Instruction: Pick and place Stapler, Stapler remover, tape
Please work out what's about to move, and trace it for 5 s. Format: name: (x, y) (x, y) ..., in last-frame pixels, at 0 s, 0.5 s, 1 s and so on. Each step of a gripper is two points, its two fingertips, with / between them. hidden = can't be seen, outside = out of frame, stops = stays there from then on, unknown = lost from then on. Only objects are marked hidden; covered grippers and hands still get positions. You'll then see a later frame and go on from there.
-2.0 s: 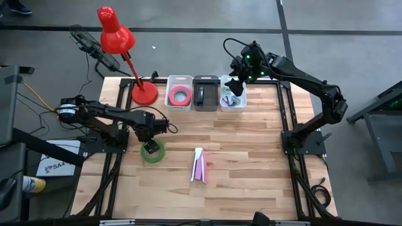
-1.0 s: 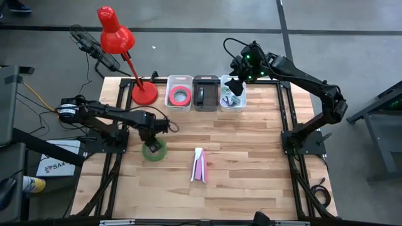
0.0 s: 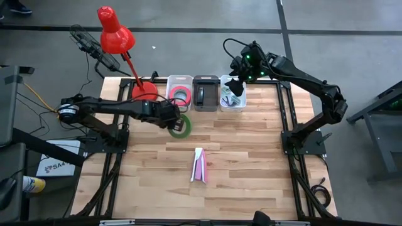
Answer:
green tape roll: (180, 126) (178, 105) (179, 93) (179, 91) (178, 88) (178, 87) (180, 90) (180, 91) stops
robot's left gripper: (171, 122)/(173, 123) (169, 105)/(172, 105) (170, 92)/(172, 92) (171, 93)/(173, 93) (168, 95)/(171, 94) (168, 87)/(171, 87) (170, 85)/(173, 86) (171, 88)/(174, 89) stops

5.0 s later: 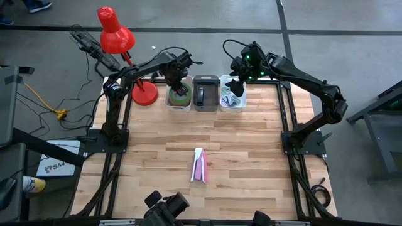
robot's left gripper: (174, 87)/(176, 89) (173, 88)/(175, 90) (173, 88)/(175, 91) (172, 87)/(176, 91) (171, 84)/(174, 88) (171, 81)/(174, 85) (173, 90)/(178, 93) (179, 101)/(185, 106) (181, 117)/(193, 121) (187, 134)/(199, 138) (189, 150)/(204, 155)
robot's right gripper: (226, 84)/(230, 76) (226, 84)/(230, 76) (226, 85)/(230, 76) (226, 85)/(230, 76) (226, 85)/(230, 76) (228, 86)/(231, 78) (230, 86)/(234, 77) (236, 86)/(240, 78) (239, 85)/(243, 77) (250, 82)/(255, 74) (260, 88)/(266, 79)

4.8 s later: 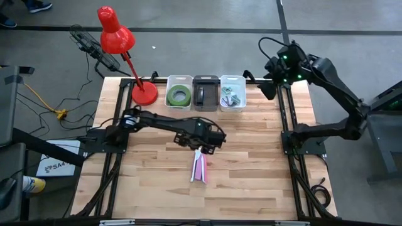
pink and white stapler: (199, 166) (199, 166) (199, 166) (198, 166) (198, 167) (199, 160) (203, 142) (207, 118) (211, 93) (211, 86) (210, 84)
robot's left gripper: (187, 144)/(201, 148) (195, 156)/(210, 159) (191, 164)/(207, 166) (191, 169)/(206, 172) (192, 170)/(202, 172) (194, 167)/(202, 170) (197, 149)/(205, 153) (202, 122)/(210, 126) (205, 94)/(213, 96) (206, 84)/(214, 85) (207, 87)/(215, 87)
robot's right gripper: (257, 86)/(262, 78) (264, 90)/(269, 81) (264, 90)/(268, 81) (263, 90)/(268, 81) (263, 90)/(268, 81) (263, 90)/(268, 81) (264, 90)/(269, 81) (265, 88)/(271, 80) (264, 82)/(271, 73) (263, 79)/(269, 70) (262, 79)/(269, 70)

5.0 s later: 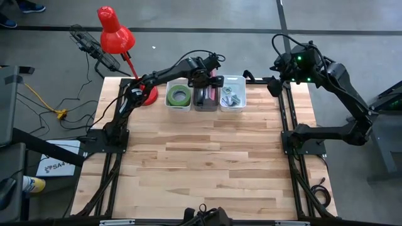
pink and white stapler: (210, 84) (210, 87) (211, 89) (211, 90) (211, 91) (210, 91) (208, 90) (208, 91) (208, 93) stops
robot's left gripper: (206, 87)/(214, 87) (205, 90)/(213, 90) (206, 91)/(214, 91) (207, 95)/(214, 95) (206, 95)/(216, 96) (206, 97)/(217, 97) (204, 92)/(214, 93) (204, 94)/(211, 95) (202, 95)/(215, 96) (202, 91)/(214, 92) (200, 85)/(211, 91)

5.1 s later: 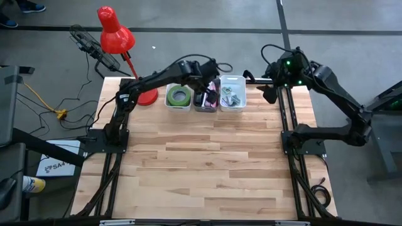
robot's left gripper: (201, 88)/(212, 95) (208, 91)/(217, 101) (212, 104)/(218, 115) (202, 111)/(206, 121) (177, 111)/(181, 120) (160, 109)/(164, 117) (153, 109)/(157, 115) (154, 109)/(158, 115) (157, 113)/(160, 120) stops
robot's right gripper: (257, 87)/(262, 77) (257, 98)/(261, 89) (257, 102)/(261, 94) (260, 100)/(266, 94) (246, 105)/(248, 99) (251, 110)/(253, 105) (255, 107)/(257, 102) (253, 111)/(256, 106) (251, 119)/(253, 113) (249, 128)/(250, 119) (249, 127)/(250, 119)

